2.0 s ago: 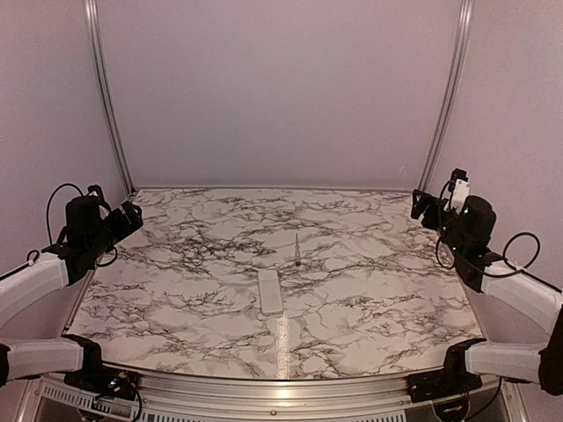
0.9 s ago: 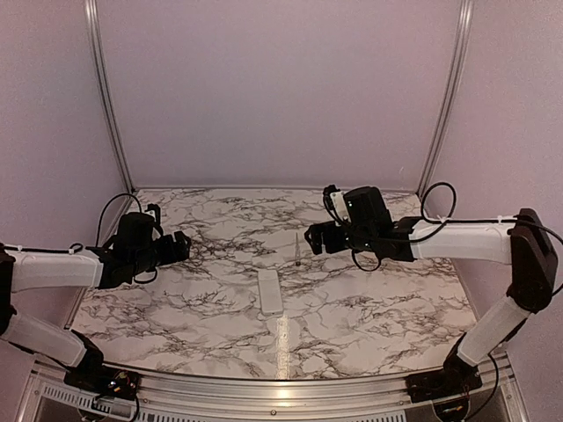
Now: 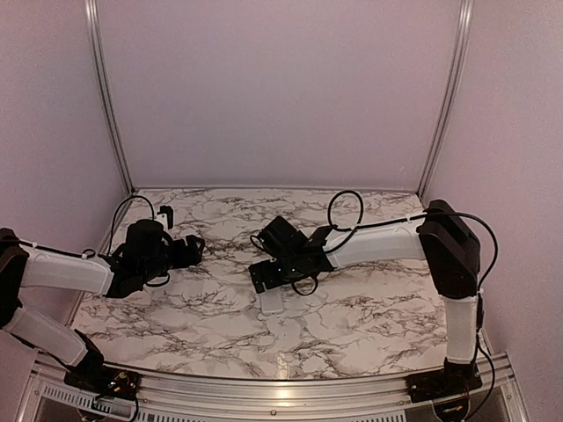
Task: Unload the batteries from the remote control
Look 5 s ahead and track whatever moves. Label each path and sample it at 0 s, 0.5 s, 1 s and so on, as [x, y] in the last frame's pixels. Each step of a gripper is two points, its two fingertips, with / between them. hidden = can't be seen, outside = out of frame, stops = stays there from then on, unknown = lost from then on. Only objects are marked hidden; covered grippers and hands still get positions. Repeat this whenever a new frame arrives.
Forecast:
white remote control: [270, 292] [270, 292] [272, 292] [272, 291] [274, 283] [275, 264] [274, 250] [274, 249] [274, 250] stops
robot's left gripper: [178, 246]/[204, 242] [173, 245]/[200, 241] [174, 246]/[200, 242] [177, 245]/[203, 242] [188, 248]/[210, 245] [211, 255]/[229, 253] [239, 260]/[256, 261] [259, 262]/[273, 262] [271, 262]/[275, 262] [271, 262]/[275, 261] [267, 261]/[270, 260]
robot's right gripper: [254, 281]/[286, 272] [254, 287]/[282, 278] [258, 284]/[276, 279] [258, 283]/[276, 279] [260, 275]/[278, 271] [263, 246]/[282, 246] [264, 234]/[283, 236] [264, 232]/[283, 236] [264, 231]/[283, 234] [265, 230]/[283, 234] [251, 235]/[284, 235]

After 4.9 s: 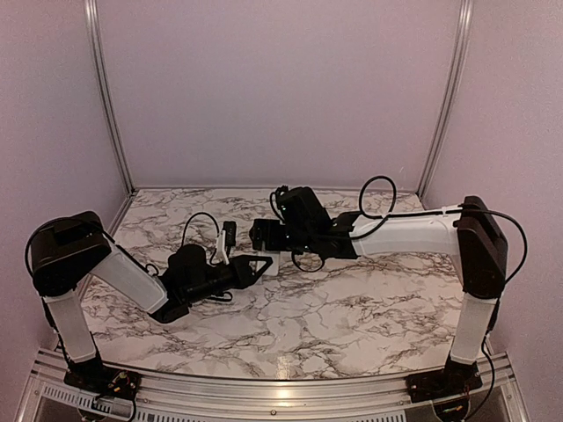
white remote control: [269, 250] [269, 251] [270, 254] [274, 268] [278, 275] [277, 276] [273, 262] [271, 247] [265, 246] [263, 248] [261, 250]
white battery cover: hidden [273, 233] [279, 232] [288, 246] [294, 254] [295, 258] [294, 246] [294, 234] [290, 234] [289, 238] [288, 241]
robot's left gripper: [267, 261]/[271, 261] [264, 263]/[267, 263] [263, 268]/[266, 269] [266, 283]/[268, 285] [269, 289]/[271, 291] [261, 278]/[270, 287] [235, 263]/[248, 268] [227, 254]/[238, 253] [252, 263]/[253, 257] [259, 266]/[259, 259] [259, 264]/[259, 257]
robot's right gripper: [251, 234]/[284, 235] [259, 233]/[284, 226] [272, 257]/[279, 245] [278, 259]/[276, 250] [280, 261]/[279, 258] [280, 264]/[280, 263] [277, 247]/[278, 247] [278, 231]/[279, 231] [277, 226]/[278, 227] [273, 235]/[273, 237] [273, 235]/[273, 237]

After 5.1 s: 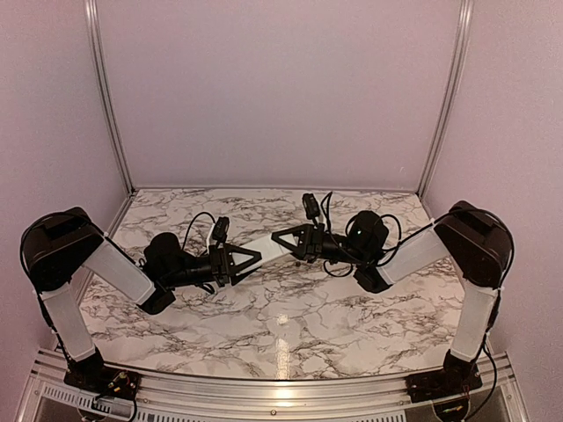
white remote control: [261, 250] [261, 251] [261, 251] [263, 259] [262, 263] [257, 270] [253, 281] [253, 287] [254, 292] [256, 298] [258, 302]
white battery cover: [288, 241] [288, 242] [288, 243] [286, 250] [285, 254] [280, 262] [277, 273] [277, 279] [278, 285] [279, 293] [280, 298]
robot's left gripper: [259, 263]/[259, 255] [260, 258]/[260, 255] [261, 258]/[261, 255] [262, 263]/[262, 260] [259, 267]/[259, 264] [256, 274]/[256, 271] [250, 287]/[251, 283] [252, 291]/[253, 288] [253, 298]/[254, 295] [254, 305]/[255, 302] [255, 308]/[256, 305]
robot's right gripper: [273, 236]/[273, 237] [273, 238]/[273, 240] [273, 237]/[274, 241] [273, 239]/[278, 248] [277, 241]/[291, 248] [286, 242]/[306, 247] [301, 242]/[330, 244] [285, 272]/[315, 268] [280, 286]/[305, 283] [279, 293]/[302, 289] [271, 292]/[291, 289]

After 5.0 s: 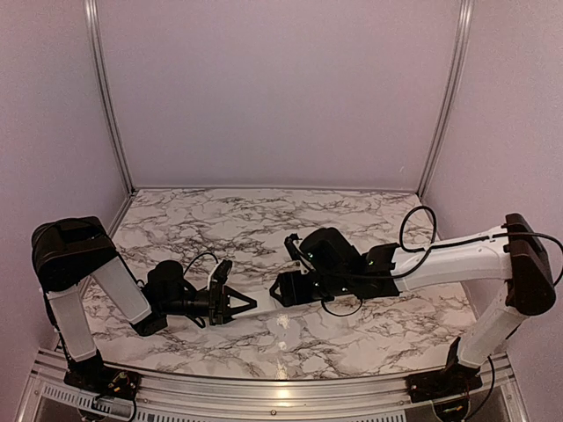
robot's right gripper: [271, 292]/[292, 289] [269, 292]/[288, 289] [269, 294]/[287, 291] [271, 297]/[290, 294] [272, 298]/[286, 296] [274, 300]/[285, 298] [277, 302]/[284, 301] [280, 299]/[284, 298] [276, 300]/[281, 299] [277, 299]/[279, 299] [281, 296]/[283, 296]

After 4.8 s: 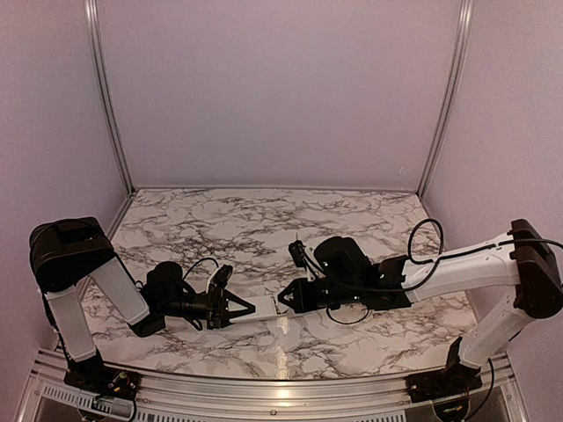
white remote control: [254, 309] [253, 308] [253, 297] [251, 292] [242, 279] [237, 279] [236, 279] [235, 279] [235, 279] [233, 277] [231, 275]
white battery cover: [283, 302] [292, 299] hidden hidden hidden hidden hidden hidden hidden [372, 292] [372, 292]
robot's left gripper: [253, 313]/[254, 310] [253, 313]/[254, 309] [252, 303]/[252, 300] [249, 298]/[249, 295] [240, 284]/[241, 282] [234, 284]/[235, 282] [234, 284]/[235, 283] [234, 285]/[235, 283] [233, 284]/[234, 282] [231, 282]/[232, 280] [228, 280]/[229, 279]
robot's right gripper: [279, 298]/[281, 298] [284, 296]/[286, 296] [299, 288]/[301, 287] [326, 266]/[328, 266] [358, 267]/[360, 267] [374, 283]/[376, 283] [373, 290]/[375, 288] [365, 291]/[374, 285] [348, 294]/[363, 287] [328, 285]/[351, 277] [305, 275]/[331, 269]

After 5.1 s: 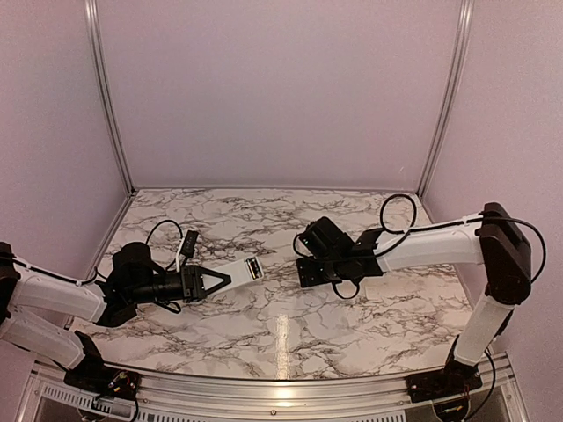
white remote control: [230, 275] [244, 296] [255, 301] [257, 305] [249, 301] [243, 301] stops
robot's left gripper: [228, 280]/[229, 279] [240, 301]/[242, 299] [255, 304]/[256, 301] [254, 310]/[258, 304] [245, 301]/[258, 292] [221, 286]/[243, 281] [200, 286]/[228, 283] [183, 268]/[210, 264] [178, 264]/[205, 259] stops
robot's right gripper: [300, 273]/[326, 268] [302, 263]/[328, 260] [312, 267]/[338, 264] [311, 268]/[337, 264] [311, 271]/[337, 268] [304, 274]/[329, 270] [289, 272]/[314, 268] [279, 265]/[303, 261] [281, 261]/[301, 258] [290, 258]/[301, 256] [298, 258]/[301, 258]

